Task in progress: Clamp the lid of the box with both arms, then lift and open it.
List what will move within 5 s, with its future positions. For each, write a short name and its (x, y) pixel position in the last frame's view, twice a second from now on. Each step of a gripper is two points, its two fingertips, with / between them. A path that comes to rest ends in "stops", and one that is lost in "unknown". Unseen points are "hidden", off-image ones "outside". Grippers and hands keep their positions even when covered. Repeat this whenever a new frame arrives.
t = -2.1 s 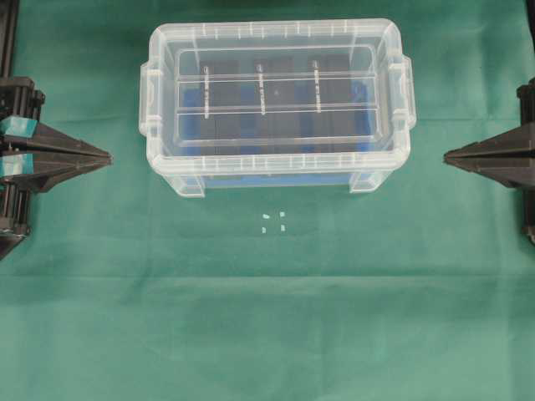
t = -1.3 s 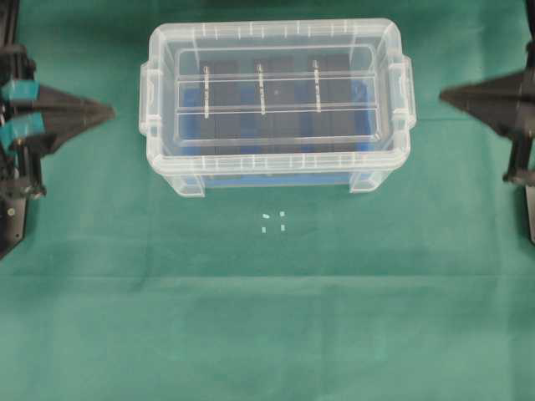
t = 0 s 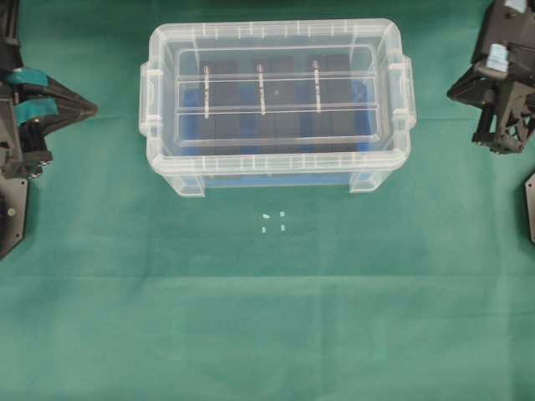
robot's left gripper: (91, 110)/(91, 111) (92, 111)/(92, 112) (80, 124)/(80, 125) (81, 125)/(82, 126) (100, 123)/(100, 124) (129, 122)/(129, 123) (146, 119)/(146, 120) (146, 119)/(146, 120) (146, 118)/(146, 119) (143, 114)/(143, 115) (136, 111)/(136, 112)
robot's right gripper: (456, 92)/(457, 89) (459, 93)/(460, 90) (467, 97)/(468, 94) (468, 98)/(469, 95) (453, 95)/(454, 93) (429, 89)/(429, 87) (407, 88)/(408, 85) (407, 88)/(407, 86) (406, 86)/(406, 83) (410, 78)/(411, 76) (412, 69)/(413, 66)

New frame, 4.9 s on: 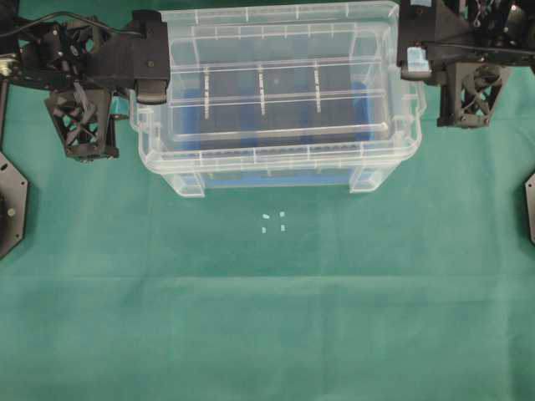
clear plastic lid: (278, 84) (278, 99) (278, 115) (277, 162) (277, 206) (275, 243) (274, 260) (281, 274) (280, 281) (278, 282) (274, 280)
robot's left gripper: (137, 111)/(137, 112) (134, 108)/(134, 108) (132, 134)/(132, 135) (131, 190)/(131, 191) (128, 224)/(128, 225) (127, 251)/(127, 252) (129, 267)/(128, 268) (143, 286)/(143, 287) (155, 289)/(155, 289) (160, 290)/(160, 291) (148, 288)/(148, 289)
robot's right gripper: (411, 72)/(412, 69) (415, 68)/(415, 65) (415, 102)/(415, 99) (412, 149)/(412, 146) (416, 200)/(416, 197) (418, 243)/(418, 240) (415, 254)/(415, 251) (409, 266)/(409, 263) (397, 277)/(397, 275) (392, 281)/(392, 278) (398, 279)/(398, 277)

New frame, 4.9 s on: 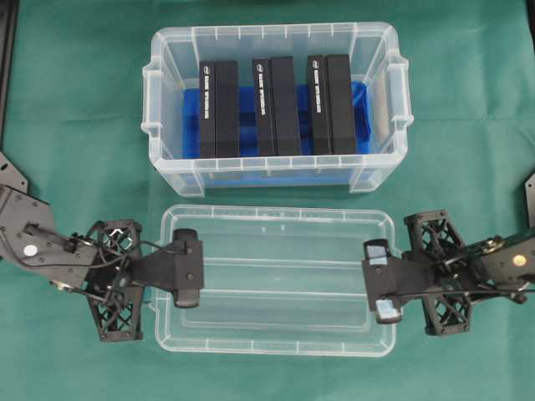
robot's left gripper: (152, 289)/(152, 289) (129, 291)/(129, 292) (127, 293)/(127, 294) (144, 305)/(144, 306) (150, 324)/(150, 325) (156, 325)/(155, 326) (173, 262)/(173, 263) (168, 146)/(168, 147) (153, 77)/(153, 78) (141, 50)/(142, 51) (135, 50)/(136, 51)
robot's right gripper: (396, 280)/(395, 277) (419, 279)/(419, 277) (421, 279)/(421, 276) (417, 281)/(417, 279) (417, 295)/(417, 292) (405, 281)/(404, 277) (402, 218)/(402, 215) (420, 87)/(421, 84) (436, 16)/(438, 13) outside outside

